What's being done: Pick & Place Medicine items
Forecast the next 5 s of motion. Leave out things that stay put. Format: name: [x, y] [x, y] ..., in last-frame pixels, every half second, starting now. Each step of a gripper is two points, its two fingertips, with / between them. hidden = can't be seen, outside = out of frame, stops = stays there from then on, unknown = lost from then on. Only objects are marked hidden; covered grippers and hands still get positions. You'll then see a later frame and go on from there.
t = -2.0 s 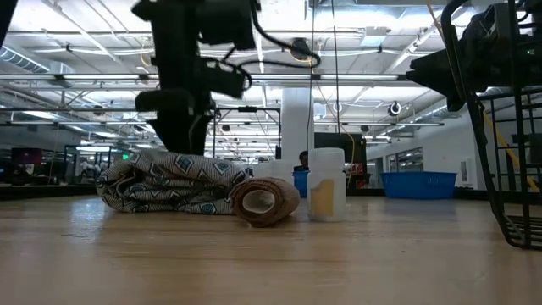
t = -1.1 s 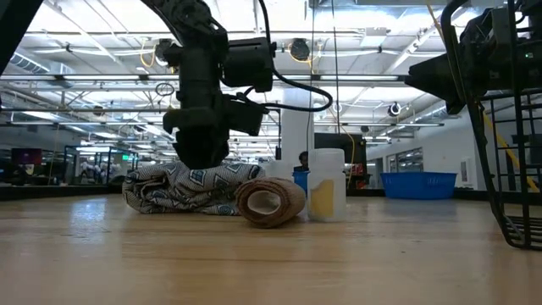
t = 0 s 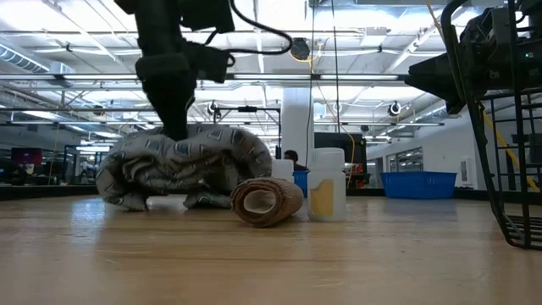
folded patterned cloth: [184, 166] [178, 184] stops
small white pill bottle: [272, 183] [272, 183] [272, 183] [272, 183] [272, 183] [272, 183] [272, 183] [272, 183] [272, 183] [272, 183] [310, 165]
robot's left gripper: [181, 149]/[181, 149] [169, 187]/[168, 187] [188, 107]/[190, 102] [162, 78]/[165, 72] [129, 136]/[134, 131] [136, 139]/[141, 135] [143, 139]/[149, 135] [150, 134]/[155, 130] stops
robot's right gripper: [409, 76]/[407, 84] [409, 76]/[407, 84] [408, 74]/[406, 83] [408, 75]/[406, 84] [407, 74]/[405, 82] [393, 77]/[393, 89] [327, 100]/[331, 108] [277, 148]/[282, 152] [274, 161]/[280, 164] [277, 163]/[281, 165] [300, 110]/[304, 112]

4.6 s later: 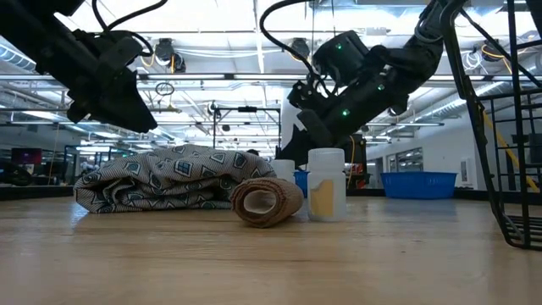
small white pill bottle: [272, 183] [319, 160] [366, 137] [403, 137] [417, 163] [421, 182] stops
robot's right gripper: [277, 161]/[281, 162] [315, 103]/[319, 105] [374, 104]/[381, 104] [406, 125]/[414, 126] [412, 149]/[420, 150] [417, 167]/[425, 168] [414, 165]/[426, 166] [402, 127]/[413, 130] [361, 61]/[365, 74] [309, 66]/[309, 76] [293, 136]/[293, 139]

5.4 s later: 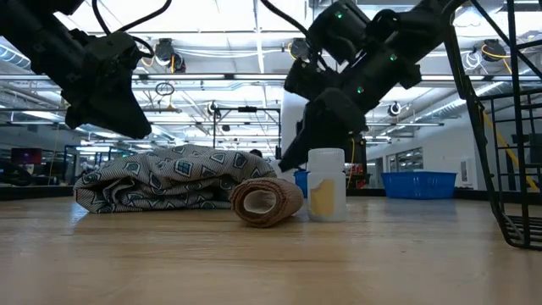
white pill bottle: [281, 184] [281, 184] [281, 184] [312, 144] [343, 104] [370, 107] [395, 140] [414, 167] [410, 172] [410, 177] [411, 184]
black wire basket: [510, 144] [510, 144] [510, 144] [510, 144] [510, 144] [510, 144] [510, 144] [508, 144] [499, 142] stops
robot's left gripper: [148, 138]/[153, 132] [155, 131]/[160, 124] [161, 125]/[165, 118] stops
robot's right gripper: [283, 159]/[284, 162] [281, 159]/[283, 162] [282, 160]/[283, 162] [294, 118]/[295, 122] [332, 73]/[337, 77] [385, 110]/[393, 111] [407, 144]/[416, 143] [408, 157]/[416, 157] [406, 161]/[415, 161] stops

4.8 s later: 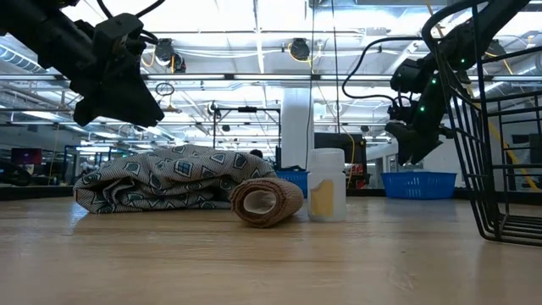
white bottle with yellow label: [327, 185] [327, 185] [327, 185] [327, 185] [327, 185] [327, 185] [327, 185] [336, 185] [357, 185] [374, 186] [374, 186]
black wire basket: [496, 142] [496, 142] [496, 142] [496, 142] [496, 143] [498, 143] [503, 144] [507, 143] [511, 139] [516, 135] [517, 133]
robot's left gripper: [160, 125]/[165, 118] [160, 125]/[165, 118] [160, 125]/[165, 118] [160, 125]/[165, 118] [160, 125]/[165, 118] [160, 125]/[165, 118] [162, 124]/[166, 116] [166, 118]/[171, 110] [170, 112]/[175, 103] stops
robot's right gripper: [404, 161]/[417, 161] [400, 134]/[412, 134] [363, 72]/[368, 84] outside/[317, 14] [310, 39]/[292, 67] [322, 115]/[299, 132] [306, 80]/[291, 91] [325, 153]/[303, 154] [338, 110]/[307, 125] [375, 105]/[328, 130] [378, 112]/[328, 136]

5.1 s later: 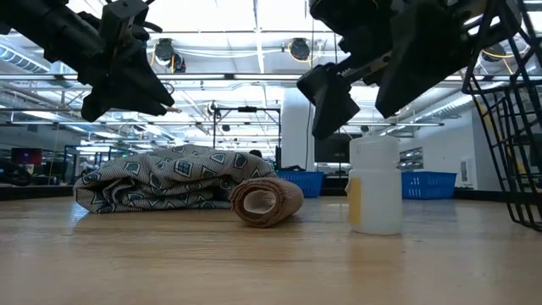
white bottle with yellow label: [374, 186] [374, 186] [374, 186] [374, 186] [374, 186] [374, 186] [374, 186] [374, 186] [373, 185] [372, 184] [361, 183]
robot's left gripper: [170, 112]/[175, 103] [170, 112]/[175, 103] [179, 103]/[183, 95] [190, 82]/[194, 70] [262, 7]/outside [369, 72]/[371, 16] [361, 155]/[372, 138] [363, 153]/[373, 139] [365, 163]/[380, 154] [370, 158]/[377, 154] [358, 162]/[366, 161]
robot's right gripper: [371, 100]/[323, 125] outside/[325, 31] outside/[382, 14] [396, 12]/[386, 36] stops

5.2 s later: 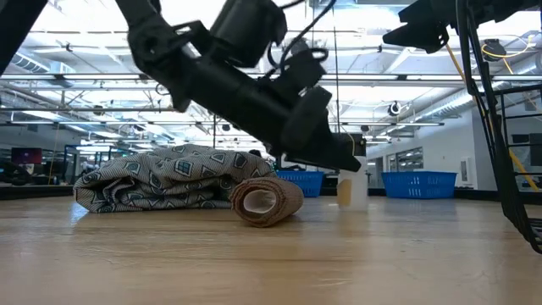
white bottle with yellow label: [353, 183] [342, 184] [340, 184] [341, 184] [341, 184] [341, 184] [348, 169] [376, 147] [398, 143] [398, 159] [395, 164]
robot's left gripper: [350, 165]/[357, 165] [338, 169]/[346, 168] [336, 167]/[347, 165] [328, 144]/[346, 137] [294, 60]/[303, 40] [276, 70]/[284, 49] [277, 67]/[285, 46] [279, 64]/[287, 42] stops
robot's right gripper: [394, 14]/[384, 37] [376, 56]/[373, 66] [371, 59]/[369, 70] [359, 63]/[358, 77] [349, 142]/[348, 146] [340, 167]/[341, 169] [337, 154]/[338, 156] [370, 103]/[375, 105] [395, 131]/[401, 131] [393, 151]/[400, 150] [391, 152]/[399, 152]

